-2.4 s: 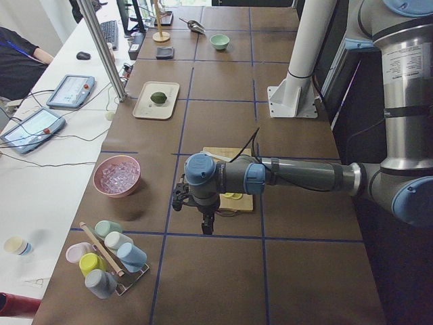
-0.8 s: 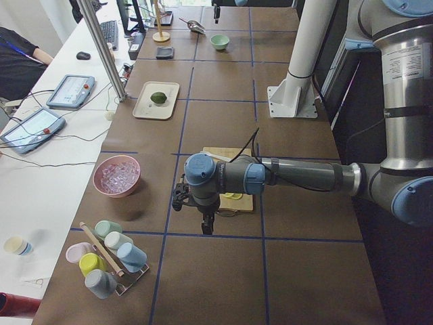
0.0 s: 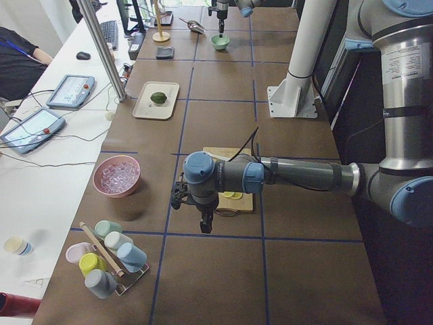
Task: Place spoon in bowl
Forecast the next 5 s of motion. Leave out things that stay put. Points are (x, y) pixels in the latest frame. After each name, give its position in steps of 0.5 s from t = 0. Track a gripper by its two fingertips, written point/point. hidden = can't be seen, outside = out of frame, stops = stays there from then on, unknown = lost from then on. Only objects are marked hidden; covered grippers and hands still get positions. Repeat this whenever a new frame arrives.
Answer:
light green bowl: (219, 42) (217, 43) (214, 43) (212, 44) (211, 62) (212, 76) (215, 86) (217, 96) stops
robot's left gripper: (210, 229)/(213, 206) (209, 229)/(212, 206) (210, 229)/(213, 206) (210, 229)/(213, 205) (209, 228)/(213, 205) (209, 228)/(213, 204) (210, 228)/(213, 205) (210, 228)/(213, 205) (209, 228)/(213, 204) (207, 226)/(211, 203) (201, 221)/(206, 199)
robot's right gripper: (221, 39)/(220, 34) (221, 40)/(220, 37) (219, 39)/(219, 39) (212, 42)/(212, 41) (211, 55)/(211, 55) (219, 78)/(219, 77) (222, 89)/(222, 88) (222, 90)/(222, 90) (217, 86)/(220, 80) (206, 64)/(209, 58) (202, 38)/(201, 31)

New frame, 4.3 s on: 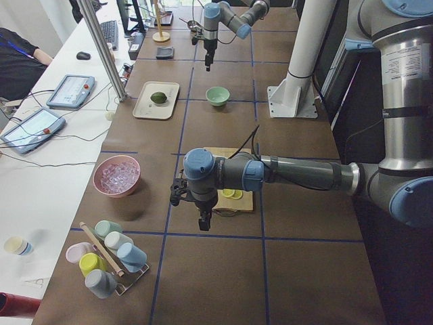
robot's left gripper: (208, 227)/(212, 204) (205, 224)/(209, 201) (195, 216)/(201, 194) (189, 213)/(196, 191) (184, 204)/(193, 183) (187, 184)/(196, 166) (200, 168)/(206, 151) (212, 162)/(217, 148) stops
robot's right gripper: (211, 75)/(214, 68) (203, 48)/(203, 41) (205, 24)/(203, 18) (218, 8)/(215, 3) (225, 3)/outside stops

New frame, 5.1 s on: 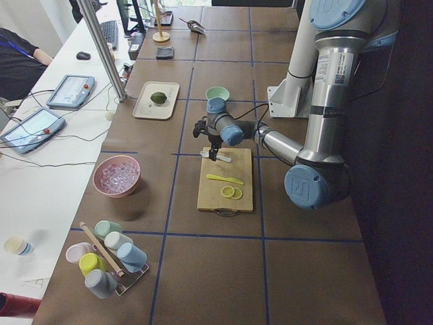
white spoon: (215, 156) (215, 156) (215, 156) (216, 155) (214, 147) (212, 128) (217, 108) (221, 90) (223, 93) stops
robot's left gripper: (214, 161)/(219, 150) (215, 163)/(219, 152) (215, 163)/(219, 154) (217, 159)/(218, 157) (216, 155)/(217, 153) (212, 134)/(213, 132) (213, 105)/(214, 103) (222, 94)/(223, 92) (222, 95)/(225, 88) (218, 97)/(224, 86) (211, 114)/(217, 102)

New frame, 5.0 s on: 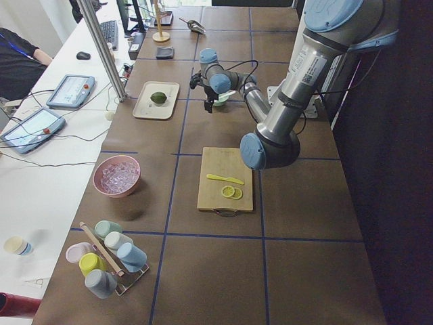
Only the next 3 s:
robot's left gripper: (211, 114)/(217, 102) (202, 141)/(208, 128) (198, 185)/(204, 168) (199, 216)/(204, 196) (200, 221)/(203, 197) (200, 227)/(206, 202) (201, 230)/(208, 205)

